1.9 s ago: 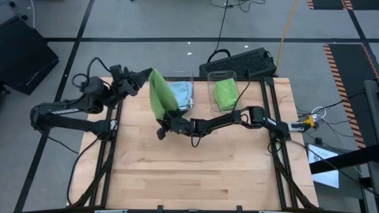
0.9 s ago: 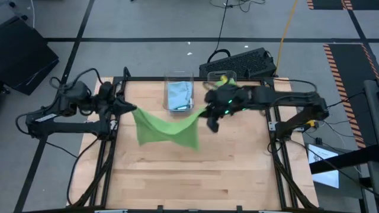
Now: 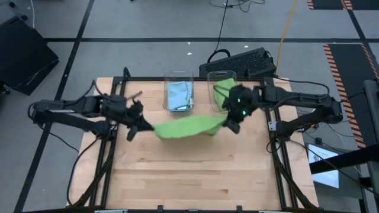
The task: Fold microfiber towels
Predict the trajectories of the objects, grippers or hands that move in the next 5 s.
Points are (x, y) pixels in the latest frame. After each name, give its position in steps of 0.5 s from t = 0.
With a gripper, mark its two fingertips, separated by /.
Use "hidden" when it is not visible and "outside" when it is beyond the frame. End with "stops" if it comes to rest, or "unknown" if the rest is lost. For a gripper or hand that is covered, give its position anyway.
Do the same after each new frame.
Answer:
green microfiber towel: (189, 127) (188, 139) (188, 140) (188, 141) (189, 147) (189, 153) (189, 157) (189, 160) (189, 162) stops
robot's left gripper: (154, 128)/(154, 128) (157, 133)/(157, 134) (153, 124)/(153, 124) (152, 150)/(152, 150) (149, 162)/(149, 162) (150, 160)/(150, 160) (149, 159)/(149, 160) (145, 159)/(144, 165) (152, 150)/(152, 157) (182, 150)/(182, 155) (183, 159)/(182, 163)
robot's right gripper: (221, 125)/(221, 125) (220, 128)/(220, 128) (223, 116)/(223, 116) (223, 145)/(223, 145) (230, 169)/(230, 169) (226, 172)/(226, 172) (226, 182)/(229, 181) (221, 164)/(228, 165) (225, 169)/(232, 170) (218, 170)/(225, 172) (214, 160)/(220, 161)

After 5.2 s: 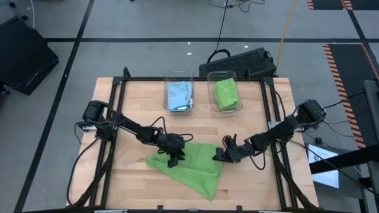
green microfiber towel: (189, 166) (187, 161) (184, 158) (180, 159) stops
robot's left gripper: (181, 156)/(181, 160) (177, 155)/(178, 159) (167, 142)/(168, 146) (165, 146)/(166, 151) (156, 173)/(153, 182) (158, 180)/(155, 191) (153, 183)/(151, 194) (146, 187)/(143, 198) (140, 188)/(138, 199) (150, 188)/(147, 196) (147, 188)/(145, 194)
robot's right gripper: (212, 156)/(218, 157) (209, 135)/(214, 135) (214, 131)/(219, 130) (222, 165)/(221, 159) (231, 183)/(226, 175) (222, 185)/(216, 178) (220, 186)/(215, 181) (217, 182)/(217, 181) stops

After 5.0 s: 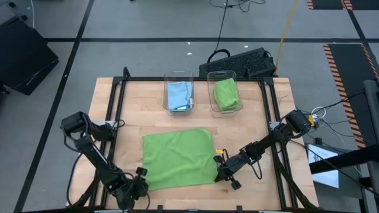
green microfiber towel: (180, 159) (181, 163) (185, 171) (187, 169) (187, 166) (187, 165) (187, 164) stops
robot's left gripper: (147, 188)/(145, 194) (146, 192)/(146, 192) (154, 197)/(154, 197) (153, 183)/(153, 183) (154, 169)/(154, 169) (156, 165)/(156, 165) (154, 163)/(154, 163) (154, 162)/(154, 163) (152, 158)/(152, 158) (152, 153)/(153, 155) (144, 170)/(149, 170)
robot's right gripper: (216, 180)/(216, 180) (217, 182)/(217, 182) (222, 186)/(222, 186) (225, 178)/(225, 178) (217, 158)/(217, 158) (215, 150)/(215, 150) (218, 148)/(218, 148) (217, 147)/(217, 147) (216, 143)/(216, 143) (215, 142)/(216, 140) (215, 140)/(217, 136)

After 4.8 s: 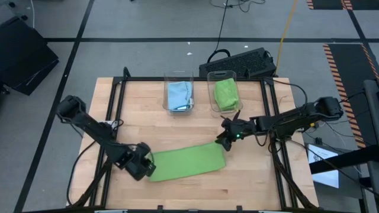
green microfiber towel: (186, 162) (186, 162) (186, 162) (191, 158) (198, 151) (197, 151) (197, 151) (199, 150) (196, 150) (193, 150) (191, 150)
robot's left gripper: (147, 159)/(151, 163) (157, 173)/(161, 173) (163, 174)/(164, 175) (163, 166)/(164, 166) (171, 144)/(171, 145) (158, 142)/(165, 143) (158, 145)/(164, 145) (163, 141)/(163, 141) (152, 139)/(152, 139) (161, 139)/(161, 139) (166, 144)/(166, 144)
robot's right gripper: (214, 141)/(216, 138) (214, 141)/(216, 138) (211, 154)/(211, 154) (222, 164)/(222, 164) (219, 167)/(219, 167) (218, 165)/(218, 165) (218, 164)/(218, 164) (213, 157)/(213, 157) (191, 140)/(191, 139) (174, 131)/(176, 126) (177, 136)/(175, 129)

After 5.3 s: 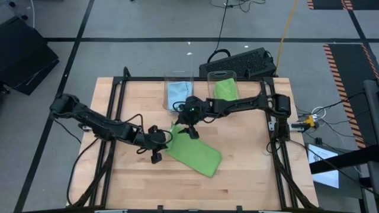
green microfiber towel: (192, 151) (192, 151) (192, 151) (194, 150) (197, 148) (197, 145) (197, 142) (197, 139) (197, 139) (196, 134) (198, 143)
robot's left gripper: (168, 147)/(168, 147) (169, 150)/(169, 150) (169, 150)/(169, 150) (168, 150)/(168, 150) (168, 135)/(168, 135) (176, 106)/(176, 106) (180, 124)/(180, 124) (181, 133)/(181, 133) (180, 139)/(180, 139) (177, 120)/(177, 120) (181, 135)/(181, 135)
robot's right gripper: (177, 134)/(175, 126) (176, 132)/(172, 123) (177, 132)/(174, 125) (177, 130)/(176, 129) (193, 123)/(193, 122) (205, 105)/(205, 105) (210, 121)/(210, 121) (211, 129)/(211, 129) (210, 133)/(210, 133) (205, 115)/(205, 114) (215, 134)/(215, 134)

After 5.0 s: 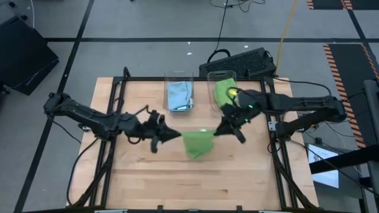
green microfiber towel: (198, 143) (198, 169) (196, 157) (195, 147) stops
robot's left gripper: (181, 135)/(181, 135) (183, 147)/(183, 147) (181, 129)/(181, 129) (181, 117)/(181, 117) (184, 117)/(184, 117) (180, 132)/(180, 132) (182, 123)/(182, 123) (181, 126)/(181, 126) (181, 139)/(181, 139) (181, 132)/(181, 132) (178, 138)/(178, 139)
robot's right gripper: (215, 134)/(215, 134) (216, 151)/(216, 151) (212, 132)/(212, 132) (210, 117)/(210, 117) (215, 115)/(215, 115) (211, 131)/(211, 131) (210, 133)/(210, 133) (210, 134)/(210, 134) (211, 143)/(211, 143) (208, 145)/(208, 145) (209, 149)/(209, 149)

